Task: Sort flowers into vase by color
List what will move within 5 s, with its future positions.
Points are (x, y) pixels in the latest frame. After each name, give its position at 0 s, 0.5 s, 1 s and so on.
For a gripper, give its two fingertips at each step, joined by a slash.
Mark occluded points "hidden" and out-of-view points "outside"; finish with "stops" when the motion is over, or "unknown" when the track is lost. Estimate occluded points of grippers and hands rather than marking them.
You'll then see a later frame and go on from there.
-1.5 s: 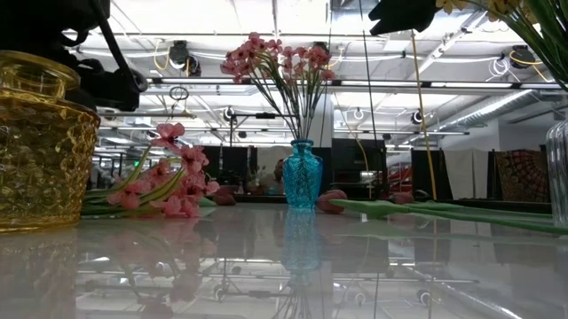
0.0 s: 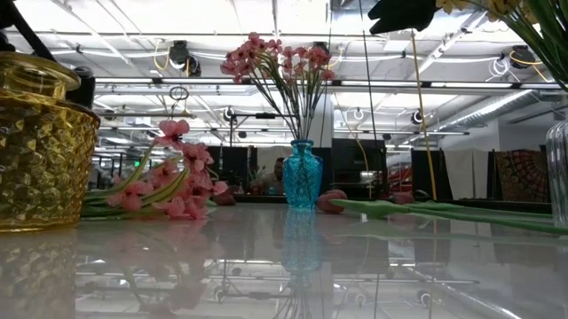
pink blossom bunch: (151, 185) (150, 187) (150, 188) (149, 190) (146, 190) (178, 119) (210, 31) (256, 4) (292, 4) (301, 4) (303, 4)
robot's left gripper: (17, 217)/(6, 218) outside outside outside outside (93, 141)/(93, 141) (212, 17)/(212, 17) outside outside outside outside
robot's right gripper: (369, 18)/(370, 32) (369, 18)/(370, 32) (369, 18)/(370, 32) (369, 18)/(370, 32) (369, 18)/(370, 32) (368, 11)/(367, 28) outside/(348, 12) outside outside outside outside

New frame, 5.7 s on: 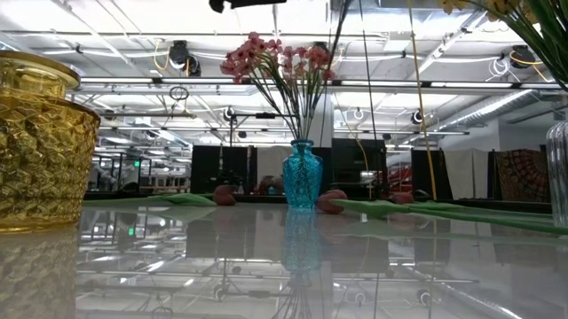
pink blossom bunch: (344, 7) (330, 10) (328, 15) (324, 27) (319, 46) (319, 62) (319, 69) stops
robot's left gripper: outside (283, 10)/outside (280, 21)/(294, 8) (280, 21)/(294, 8) (280, 21)/(294, 9) (279, 23)/(294, 11) (269, 45)/(279, 47) (196, 121)/(208, 130) (155, 172)/(163, 180) (154, 178)/(157, 184) (150, 192)/(152, 198)
robot's right gripper: outside outside (323, 9)/(323, 9) (318, 27)/(318, 27) (309, 47)/(309, 48) (317, 70)/(320, 74) (358, 51)/(360, 60) (415, 1)/(412, 22) (424, 23)/(418, 45) (412, 32)/(407, 53) (411, 28)/(406, 49)

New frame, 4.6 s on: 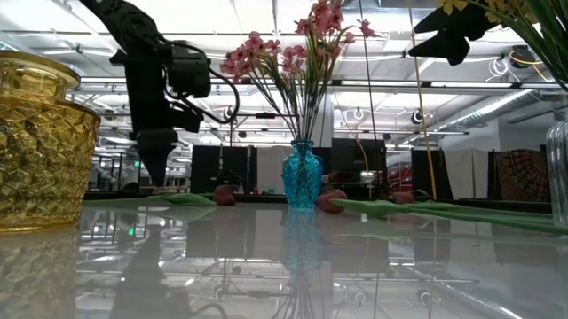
pink tulip with green stem: (169, 199) (169, 199) (169, 199) (170, 192) (184, 119) (195, 21) (184, 11) hidden hidden hidden hidden
robot's left gripper: (155, 179)/(158, 184) (148, 195)/(150, 201) (148, 201)/(149, 203) (143, 197)/(143, 197) (145, 145)/(145, 145) outside outside outside outside outside outside
robot's right gripper: (412, 31)/(407, 53) (411, 28)/(406, 49) (410, 26)/(405, 48) (411, 23)/(405, 46) (412, 15)/(405, 38) outside/(398, 3) outside outside outside outside outside

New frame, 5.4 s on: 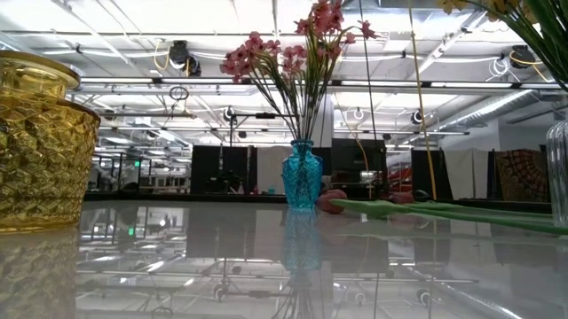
pink tulip with green stem: hidden hidden hidden hidden hidden hidden (57, 10) (34, 9) (43, 13) (30, 22) (27, 38)

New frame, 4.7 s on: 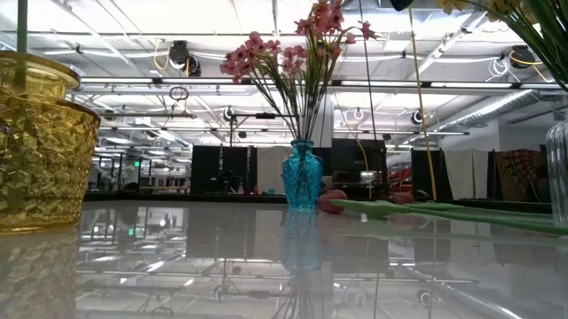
pink tulip with green stem: (22, 27) (31, 39) stops
pink tulip with green stem: (458, 209) (458, 209) (458, 209) (458, 209) (458, 209) (458, 209) (458, 209) (458, 209) (458, 209) (458, 209) (448, 166)
robot's right gripper: outside outside (414, 5)/(417, 13) (416, 85)/(425, 86) (426, 136)/(437, 137) (438, 176)/(449, 174) (453, 199)/(463, 194) (452, 208)/(461, 204) (438, 188)/(448, 187) (446, 207)/(455, 204) (449, 211)/(452, 210)

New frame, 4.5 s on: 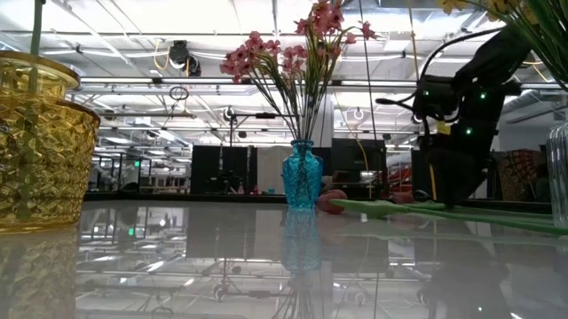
pink tulip with green stem: (458, 209) (448, 166) (438, 122) (428, 79) (454, 31) hidden hidden hidden hidden hidden hidden
robot's right gripper: (446, 207)/(455, 204) (449, 211)/(452, 210) (431, 175)/(431, 175) (421, 76)/(421, 76) outside outside outside outside outside outside outside

